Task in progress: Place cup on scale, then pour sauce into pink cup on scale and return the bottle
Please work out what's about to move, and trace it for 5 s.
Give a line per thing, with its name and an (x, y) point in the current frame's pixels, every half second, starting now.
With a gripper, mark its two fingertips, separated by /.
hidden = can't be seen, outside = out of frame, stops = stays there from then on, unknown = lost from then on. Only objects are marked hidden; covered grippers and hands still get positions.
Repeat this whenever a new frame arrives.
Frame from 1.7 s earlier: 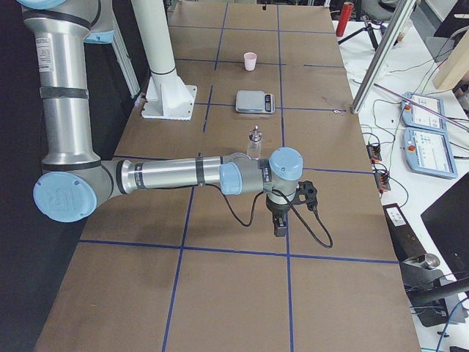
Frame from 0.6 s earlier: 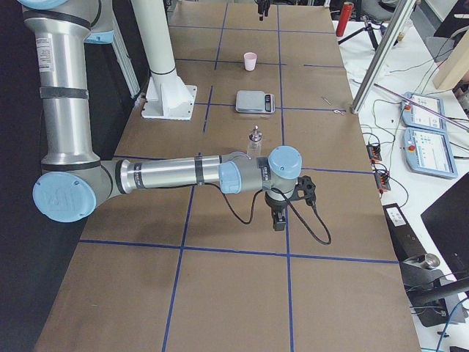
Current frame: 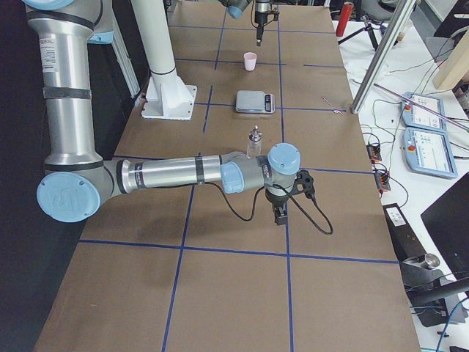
pink cup: (250, 62) (250, 62) (250, 62) (250, 62) (253, 63) (253, 71) (252, 83) (252, 90) stops
robot's left gripper: (261, 42)/(260, 46) (256, 49)/(254, 53) (253, 52)/(251, 57) (251, 56)/(250, 59) (251, 57)/(251, 58) (257, 64)/(257, 64) (252, 81)/(253, 81) (251, 85)/(251, 85) (253, 86)/(253, 87) (253, 83)/(254, 85) (262, 72)/(264, 75)
robot's right gripper: (271, 198)/(277, 220) (270, 196)/(277, 219) (269, 197)/(275, 220) (269, 196)/(274, 219) (268, 194)/(274, 218) (268, 192)/(274, 215) (268, 191)/(273, 214) (267, 190)/(272, 213) (267, 190)/(272, 213) (267, 183)/(271, 206) (267, 148)/(269, 170)

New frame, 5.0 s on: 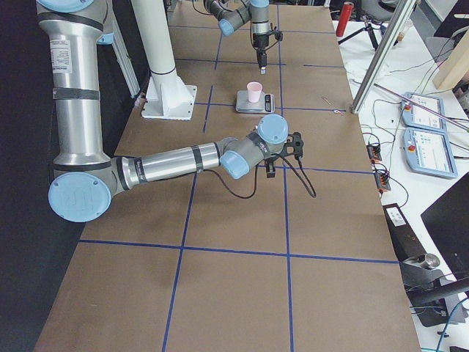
robot's left gripper: (262, 72)/(264, 75) (266, 70)/(268, 72) (271, 66)/(273, 69) (278, 59)/(279, 62) (283, 49)/(283, 52) stops
robot's right gripper: (267, 150)/(269, 172) (253, 117)/(252, 138) (238, 114)/(238, 134) (234, 124)/(234, 141) (234, 133)/(234, 149) (238, 136)/(238, 150) (240, 137)/(240, 151) (242, 138)/(242, 153) (247, 141)/(246, 156) (251, 140)/(251, 154) (252, 141)/(252, 155)

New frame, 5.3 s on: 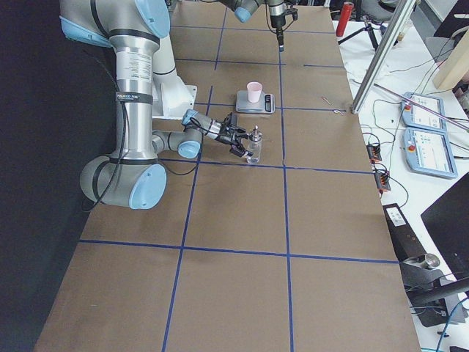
clear glass sauce bottle: (254, 146) (254, 146) (254, 146) (255, 144) (259, 136) (259, 124) (260, 113) (260, 102) (261, 100) stops
robot's right gripper: (253, 141)/(253, 155) (256, 142)/(255, 156) (258, 142)/(257, 156) (260, 143)/(260, 155) (264, 134)/(265, 143) (265, 123)/(268, 128) (267, 111)/(270, 112) (264, 108)/(266, 107) (261, 104)/(263, 102) (267, 102)/(269, 98) (269, 101)/(271, 95)

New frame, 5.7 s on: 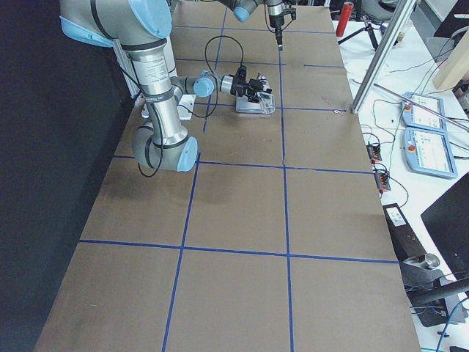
clear glass sauce bottle: (264, 96) (265, 95) (266, 94) (266, 93) (266, 92) (266, 91) (266, 91) (266, 92) (262, 97) (262, 105) (262, 113)
robot's right gripper: (270, 100)/(271, 93) (270, 98)/(272, 89) (271, 98)/(273, 88) (271, 98)/(273, 87) (272, 96)/(273, 85) (272, 96)/(273, 84) (272, 95)/(274, 83) (272, 96)/(273, 85) (269, 100)/(270, 95) (265, 102)/(267, 106) (268, 111)/(266, 120)

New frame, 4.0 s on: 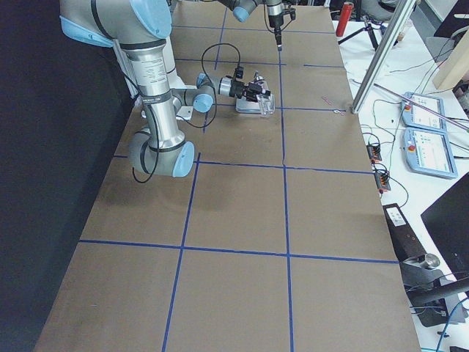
clear glass sauce bottle: (262, 97) (262, 105) (262, 113) (261, 128) (259, 136) (258, 138) (257, 141) (255, 143) (254, 146) stops
robot's right gripper: (268, 100)/(270, 95) (265, 103)/(267, 106) (268, 112)/(266, 120) (268, 131)/(264, 142) (267, 137)/(262, 146) (265, 138)/(261, 148) (264, 142)/(259, 151) (262, 145)/(257, 154) (262, 147)/(257, 156) (261, 146)/(255, 158) (259, 145)/(252, 158)

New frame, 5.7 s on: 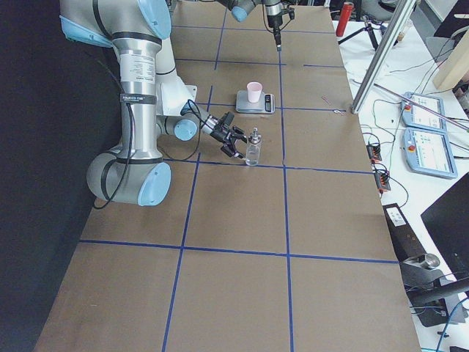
robot's left gripper: (280, 47)/(281, 52) (280, 48)/(280, 52) (279, 47)/(280, 52) (279, 49)/(279, 53) (280, 49)/(279, 54) (285, 43)/(283, 48) (287, 28)/(285, 32) (282, 17)/(279, 21) (273, 17)/(271, 20) (271, 10)/(270, 13) outside
robot's right gripper: (249, 144)/(243, 157) (243, 147)/(237, 161) (240, 159)/(235, 173) (241, 170)/(236, 184) (249, 192)/(247, 208) (263, 208)/(263, 226) (286, 219)/(289, 237) (285, 235)/(294, 258) (265, 237)/(278, 260) (265, 218)/(277, 241) (264, 213)/(276, 236)

